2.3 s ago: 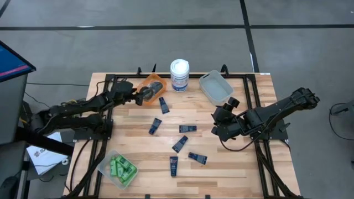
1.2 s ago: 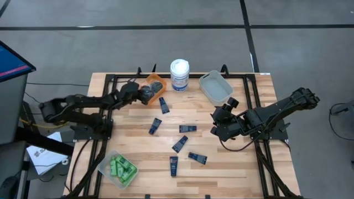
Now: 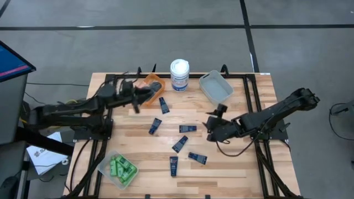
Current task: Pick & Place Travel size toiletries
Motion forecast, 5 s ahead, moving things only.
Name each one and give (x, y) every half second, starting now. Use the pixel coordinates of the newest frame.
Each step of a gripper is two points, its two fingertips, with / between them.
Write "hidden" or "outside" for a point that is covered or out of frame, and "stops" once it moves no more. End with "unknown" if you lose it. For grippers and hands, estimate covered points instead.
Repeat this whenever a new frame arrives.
dark blue tube: (188, 129) (188, 129) (188, 129) (188, 129) (188, 129) (188, 129) (188, 129) (189, 122) (205, 96) (217, 80) (217, 84)
robot's left gripper: (152, 90)/(153, 93) (146, 107)/(146, 108) (146, 119)/(146, 119) (141, 120)/(141, 120) (141, 122)/(141, 122) (138, 117)/(138, 117) (138, 126)/(138, 126) stops
robot's right gripper: (203, 122)/(206, 114) (196, 134)/(197, 124) (192, 132)/(193, 122) (191, 132)/(191, 123) (190, 132)/(191, 124) (191, 130)/(191, 126) (191, 130)/(191, 126) (191, 128)/(191, 125) (205, 93)/(208, 90) (217, 83)/(220, 81) (214, 85)/(221, 81)

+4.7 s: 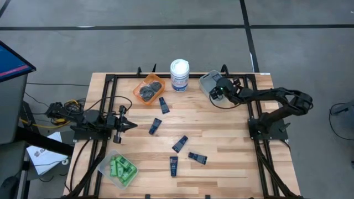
dark blue tube: (164, 106) (164, 106) (164, 106) (164, 106) (164, 106) (164, 106) (166, 106) (187, 98) (207, 91) (213, 91) hidden
robot's right gripper: (217, 84)/(221, 82) (208, 84)/(217, 79) (183, 96)/(190, 89) (164, 102)/(171, 95) (160, 106)/(167, 99) (164, 106)/(168, 101) (165, 106)/(167, 104) (185, 95)/(186, 93) (216, 84)/(218, 83) (214, 85)/(217, 83) (205, 92)/(211, 87)

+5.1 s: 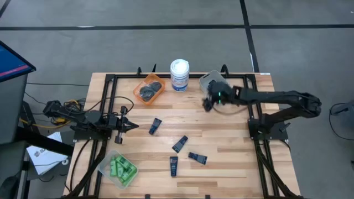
dark blue tube: (197, 158) (197, 158) hidden hidden hidden hidden hidden hidden (216, 83) stops
robot's right gripper: (202, 99)/(207, 94) (197, 145)/(199, 137) (193, 162)/(193, 153) (190, 161)/(191, 152) (191, 158)/(191, 154) (191, 129)/(192, 125) (213, 81)/(216, 78) (213, 80)/(216, 77) (202, 86)/(207, 79) (189, 127)/(186, 118) (184, 141)/(180, 133)

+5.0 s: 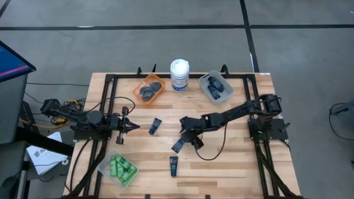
dark blue tube: (179, 144) (178, 140) (177, 135) (186, 116) (212, 87) (215, 87) (213, 87) stops
robot's right gripper: (184, 141)/(180, 133) (184, 142)/(180, 135) (182, 139)/(180, 135) (190, 116)/(190, 112) (212, 87)/(213, 84) (213, 84)/(215, 81) (212, 87)/(216, 81) (195, 117)/(194, 107) (185, 158)/(179, 148) (181, 177)/(172, 169) (178, 180)/(169, 173)

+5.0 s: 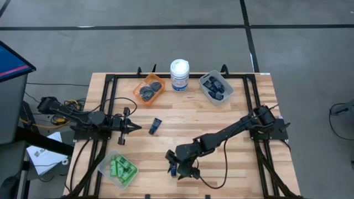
dark blue tube: (174, 166) (174, 166) (174, 166) (173, 165) (172, 163) (171, 161) (170, 159) (173, 134) (190, 101) (212, 79) (219, 78)
robot's right gripper: (178, 180)/(169, 173) (174, 172)/(165, 165) (177, 174)/(168, 167) (177, 173)/(168, 167) (178, 167)/(171, 162) (175, 160)/(171, 155) (174, 157)/(171, 155) (175, 135)/(174, 133) (192, 103)/(192, 100) (214, 80)/(216, 78) (221, 80)/(223, 79)

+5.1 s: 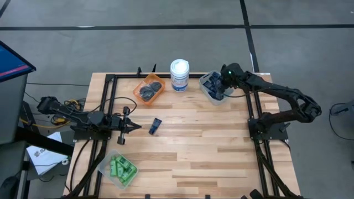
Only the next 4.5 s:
dark blue tube: (155, 126) (155, 126) (155, 126) (155, 126) (155, 126) (155, 126) (156, 125) (158, 122) (162, 116) (173, 106)
robot's right gripper: (221, 81)/(223, 79) (220, 85)/(224, 82) (202, 87)/(207, 80) (177, 111)/(178, 102) (155, 131)/(153, 122) (151, 138)/(147, 130) (153, 133)/(150, 126) (155, 128)/(154, 125) (156, 123)/(155, 120) (172, 108)/(171, 104)

